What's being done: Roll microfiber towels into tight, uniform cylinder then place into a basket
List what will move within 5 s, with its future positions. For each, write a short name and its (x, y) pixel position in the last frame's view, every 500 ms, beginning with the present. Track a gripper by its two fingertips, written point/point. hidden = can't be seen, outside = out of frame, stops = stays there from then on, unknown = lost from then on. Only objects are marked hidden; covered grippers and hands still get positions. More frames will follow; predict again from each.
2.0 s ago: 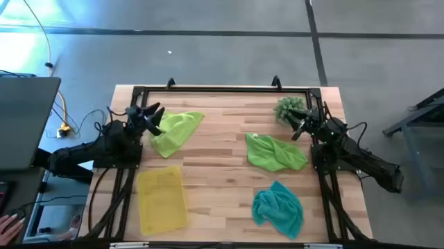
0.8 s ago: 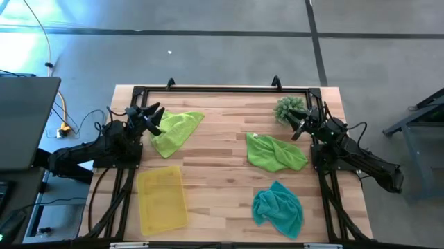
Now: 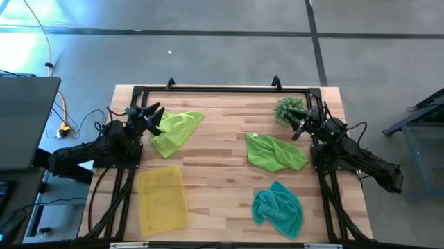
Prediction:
robot's left gripper: (160, 103)/(165, 108) (160, 103)/(165, 108) (160, 103)/(165, 108) (160, 103)/(165, 108) (160, 103)/(165, 108) (163, 106)/(166, 112) (156, 105)/(158, 113) (153, 98)/(157, 106) (170, 93)/(175, 101) (200, 97)/(204, 105) (220, 112)/(222, 119)
robot's right gripper: (285, 114)/(288, 110) (285, 114)/(288, 110) (285, 114)/(288, 110) (285, 114)/(288, 110) (285, 114)/(288, 110) (285, 114)/(288, 110) (285, 114)/(288, 110) (287, 111)/(290, 107) (295, 103)/(300, 98) (292, 97)/(297, 92) (272, 93)/(275, 88)

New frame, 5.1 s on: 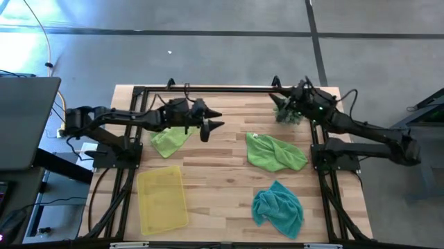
green microfiber towel: (273, 153) (273, 153) (273, 153) (273, 153) (270, 152) (258, 151) (239, 150) (229, 149) stops
teal microfiber towel: (279, 210) (279, 210) (279, 210) (279, 210) (279, 210) (279, 210) (280, 210) (288, 212) (301, 214) stops
robot's left gripper: (223, 115)/(225, 122) (244, 130)/(245, 138) (256, 142)/(257, 150) (248, 142)/(249, 150) (240, 143)/(241, 151) (232, 144)/(234, 152) (204, 140)/(205, 148) (206, 143)/(207, 152) (212, 153)/(211, 163) (205, 149)/(204, 158) (201, 147)/(201, 157)
robot's right gripper: (268, 94)/(271, 88) (258, 115)/(260, 109) (269, 137)/(271, 131) (276, 148)/(279, 143) (278, 168)/(279, 163) (278, 195)/(278, 189) (275, 212)/(275, 207) (288, 218)/(289, 213) (295, 224)/(296, 218) (269, 184)/(271, 178) (242, 157)/(243, 151)

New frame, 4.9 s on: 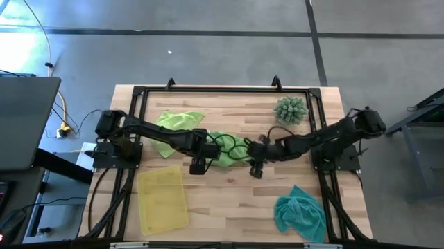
green microfiber towel: (229, 149) (226, 149) (223, 149) (230, 158) (239, 165) (244, 165) stops
robot's left gripper: (203, 147)/(203, 157) (199, 148)/(201, 158) (199, 148)/(201, 158) (202, 145)/(205, 155) (218, 154)/(219, 164) (222, 161)/(223, 169) (209, 155)/(211, 162) (221, 162)/(222, 168) stops
robot's right gripper: (244, 160)/(246, 154) (239, 158)/(240, 152) (237, 158)/(237, 157) (244, 159)/(244, 159) (256, 161)/(257, 158) (262, 162)/(264, 155) (253, 156)/(255, 149) (246, 171)/(247, 164) (248, 172)/(248, 164) (249, 173)/(249, 166) (253, 174)/(253, 166)

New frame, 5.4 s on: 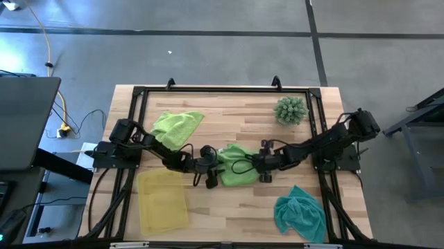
robot's right gripper: (255, 164)/(256, 156) (259, 139)/(262, 132) (254, 164)/(257, 157) (263, 151)/(267, 145) (254, 152)/(258, 146) (260, 149)/(265, 144) (256, 151)/(261, 146) (259, 148)/(264, 143) (261, 137)/(266, 132) (258, 136)/(263, 131) (256, 135)/(259, 130)

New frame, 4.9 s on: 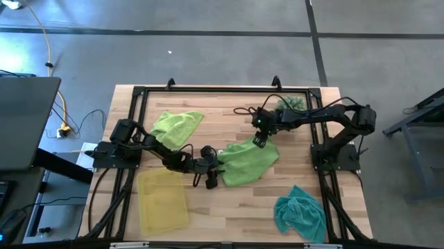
green microfiber towel: (246, 162) (246, 162) (246, 162) (246, 162) (246, 163) (245, 164) (244, 166) (244, 165) (243, 165) (241, 165) (230, 149)
robot's left gripper: (223, 165)/(224, 172) (223, 165)/(224, 172) (223, 165)/(224, 172) (225, 166)/(226, 172) (237, 158)/(238, 165) (246, 146)/(249, 154) (234, 163)/(237, 170) (228, 170)/(231, 176) (219, 158)/(222, 164) (216, 161)/(216, 161) (196, 136)/(196, 136)
robot's right gripper: (256, 135)/(259, 130) (257, 137)/(261, 131) (257, 136)/(258, 133) (258, 137)/(258, 137) (255, 139)/(255, 139) (256, 147)/(256, 147) (260, 143)/(260, 143) (260, 140)/(260, 140) (260, 140)/(260, 140) (258, 141)/(258, 141) (255, 131)/(255, 131)

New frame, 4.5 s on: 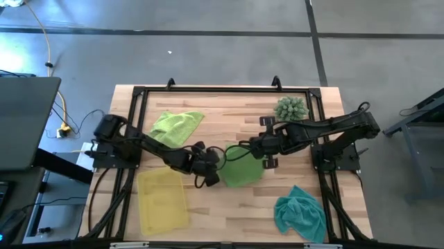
green microfiber towel: (241, 165) (230, 149) (231, 131) (231, 124) (229, 121) (229, 113) (229, 130) (228, 146) (228, 156) stops
robot's left gripper: (216, 161)/(216, 161) (196, 136)/(196, 136) (192, 102)/(192, 102) (203, 114)/(203, 114) (190, 90)/(190, 90) (198, 103)/(198, 103) (208, 172)/(208, 172) (206, 172)/(206, 172) (203, 149)/(203, 149) (200, 146)/(200, 146) (203, 144)/(203, 144)
robot's right gripper: (258, 141)/(258, 141) (255, 131)/(255, 131) (267, 103)/(267, 103) (259, 123)/(259, 123) (269, 97)/(269, 97) (272, 106)/(272, 106) (257, 170)/(257, 170) (253, 173)/(253, 173) (255, 153)/(255, 153) (253, 145)/(253, 145) (254, 140)/(254, 140)

